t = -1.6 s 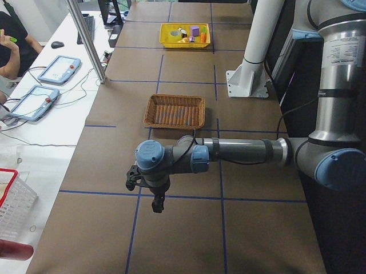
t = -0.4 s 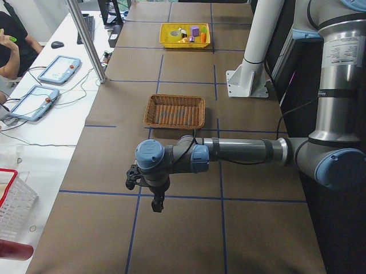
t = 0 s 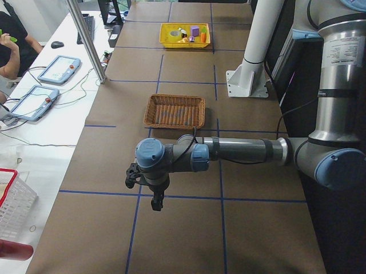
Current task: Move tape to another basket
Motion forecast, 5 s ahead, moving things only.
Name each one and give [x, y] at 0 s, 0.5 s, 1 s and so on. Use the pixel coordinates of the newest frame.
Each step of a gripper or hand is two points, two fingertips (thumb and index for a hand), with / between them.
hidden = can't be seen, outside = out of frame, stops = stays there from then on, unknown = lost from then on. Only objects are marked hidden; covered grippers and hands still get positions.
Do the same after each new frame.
yellow tape roll: [175, 36] [175, 36] [175, 36] [175, 36] [175, 36] [175, 36] [175, 36] [175, 36] [173, 36] [170, 32] [167, 28]
robot's left gripper: [161, 206]/[165, 185] [160, 205]/[165, 184] [159, 204]/[164, 183] [158, 202]/[163, 181] [158, 202]/[163, 181] [158, 202]/[163, 181] [158, 202]/[163, 181] [157, 201]/[163, 180] [157, 200]/[163, 179] [157, 198]/[162, 177] [155, 193]/[160, 173]
robot's right gripper: outside outside outside [168, 7]/[166, 2] [168, 24]/[167, 19] [172, 33]/[170, 27] [173, 36]/[172, 30] [174, 36]/[173, 31] [173, 36]/[173, 34] [171, 31]/[170, 30] [167, 26]/[167, 25]

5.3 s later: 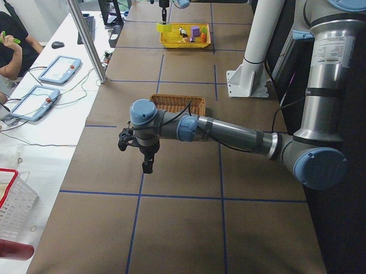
yellow tape roll: [164, 27] [164, 33] [166, 36] [172, 33] [178, 31] [187, 29] [196, 30] [205, 31] [208, 33] [212, 35] [212, 36]
robot's left gripper: [150, 172]/[155, 153] [150, 130]/[152, 115] [162, 102]/[161, 88] [169, 85]/[165, 70] [177, 71]/[172, 55] [188, 60]/[183, 44] [200, 51]/[195, 36] [205, 45]/[200, 32] [207, 42]/[202, 29] [209, 40]/[204, 27] [210, 38]/[204, 25]
robot's right gripper: [165, 27]/[165, 27] [165, 35]/[166, 34] [167, 39]/[168, 39] [171, 40]/[172, 41] [179, 37]/[180, 39] [187, 33]/[188, 35] [196, 33]/[196, 36] [206, 38]/[206, 41] [210, 40]/[210, 43] [211, 43]/[212, 46] [212, 44]/[212, 47]

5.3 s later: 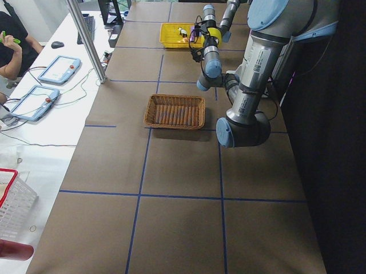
yellow tape roll: [212, 37] [212, 37] [212, 37] [212, 37] [212, 37] [204, 42] [194, 49] [187, 62] [181, 76] [180, 88] [179, 101]
robot's left gripper: [210, 37]/[205, 25] [210, 37]/[205, 25] [209, 33]/[207, 29] [209, 32]/[208, 29] [209, 32]/[207, 29] [202, 37]/[201, 34] [190, 45]/[189, 41] [181, 56]/[180, 52] [178, 72]/[177, 68] [175, 83]/[175, 80] [177, 97]/[177, 94]
robot's right gripper: [212, 44]/[212, 47] [212, 44]/[212, 47] [212, 44]/[213, 47] [212, 39]/[213, 50] [212, 38]/[213, 50] [210, 37]/[211, 49] [196, 35]/[197, 45] [180, 41]/[181, 44] [172, 38]/[172, 36] [167, 22]/[166, 17] [168, 6]/[166, 0]

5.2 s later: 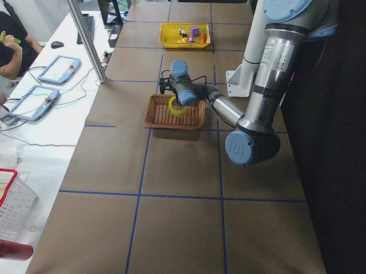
yellow tape roll: [179, 106] [181, 109] [182, 112] [183, 114] [183, 114] [183, 114] hidden hidden hidden [183, 114] [183, 114]
person's hand: [14, 39]/[11, 36] [14, 39]/[11, 36] [14, 39]/[11, 36] [14, 39]/[11, 35] [15, 39]/[8, 33] [15, 39]/[6, 32] stops
robot's left gripper: [179, 101]/[179, 98] [185, 106]/[185, 104] [182, 108]/[183, 105] [170, 111]/[172, 100] [157, 123]/[162, 110] [157, 141]/[163, 127] [157, 154]/[162, 139] [154, 177]/[159, 160] [168, 201]/[170, 181] [165, 204]/[167, 183] [162, 202]/[164, 180]
robot's right gripper: [170, 2]/outside outside outside outside outside outside outside [185, 0]/outside [185, 1]/outside [186, 1]/outside outside

